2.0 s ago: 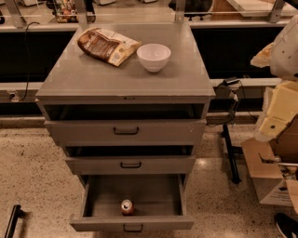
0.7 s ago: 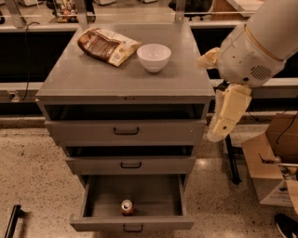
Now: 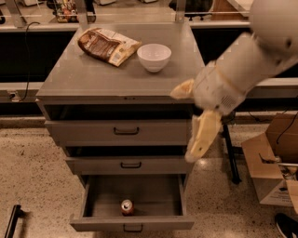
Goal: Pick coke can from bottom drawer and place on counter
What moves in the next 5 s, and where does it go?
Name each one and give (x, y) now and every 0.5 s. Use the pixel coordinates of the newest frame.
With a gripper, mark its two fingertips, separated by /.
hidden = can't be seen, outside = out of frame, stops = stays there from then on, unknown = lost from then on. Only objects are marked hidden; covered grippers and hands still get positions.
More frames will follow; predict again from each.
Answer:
robot gripper: (171, 95)/(189, 160) (161, 110)/(179, 174) (152, 124)/(168, 187) (145, 141)/(158, 202) (143, 150)/(152, 209) (140, 157)/(147, 212) (138, 168)/(138, 217) (137, 169)/(135, 217) (136, 172)/(129, 218) (136, 176)/(129, 220) (136, 180)/(128, 222)

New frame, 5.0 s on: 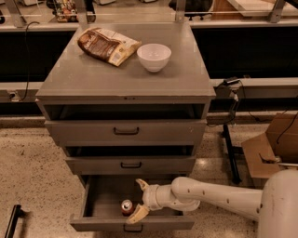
red coke can: (127, 207) (127, 207) (127, 207) (127, 207) (127, 207) (127, 207) (127, 205) (129, 200) (130, 195) (125, 192) (120, 188)
robot gripper: (136, 180)/(128, 222) (141, 184)/(130, 223) (141, 185)/(130, 222) (139, 185)/(128, 220) (134, 187)/(124, 218) (129, 190)/(122, 215) (123, 196)/(120, 211) (124, 190)/(122, 206) (125, 185)/(123, 201) (119, 180)/(118, 199) (113, 175)/(112, 197)

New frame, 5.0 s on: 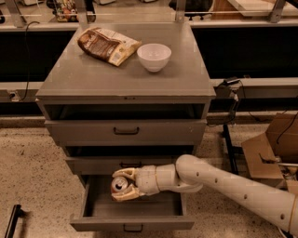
red coke can: (120, 188) (111, 176) (107, 158) (106, 138) (107, 115) (103, 94) (101, 68) (103, 62) (98, 61) (93, 62) (90, 64)
robot gripper: (113, 175)/(112, 197) (102, 162)/(103, 184) (97, 142)/(98, 164) (94, 121)/(94, 143) (95, 97)/(94, 117) (91, 73)/(89, 92) (87, 45)/(84, 63) (88, 39)/(86, 55) (82, 40)/(81, 53) (79, 39)/(77, 51) (77, 40)/(75, 50)

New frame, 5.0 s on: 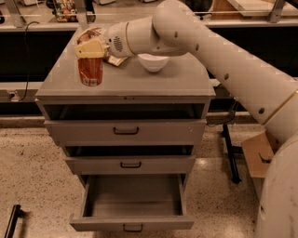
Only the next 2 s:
red coke can: (90, 64) (96, 70) (98, 71) (100, 71) (101, 71)
robot gripper: (77, 40)/(75, 50) (83, 49)/(80, 57) (86, 51)/(81, 62) (88, 49)/(81, 66) (90, 48)/(81, 70)

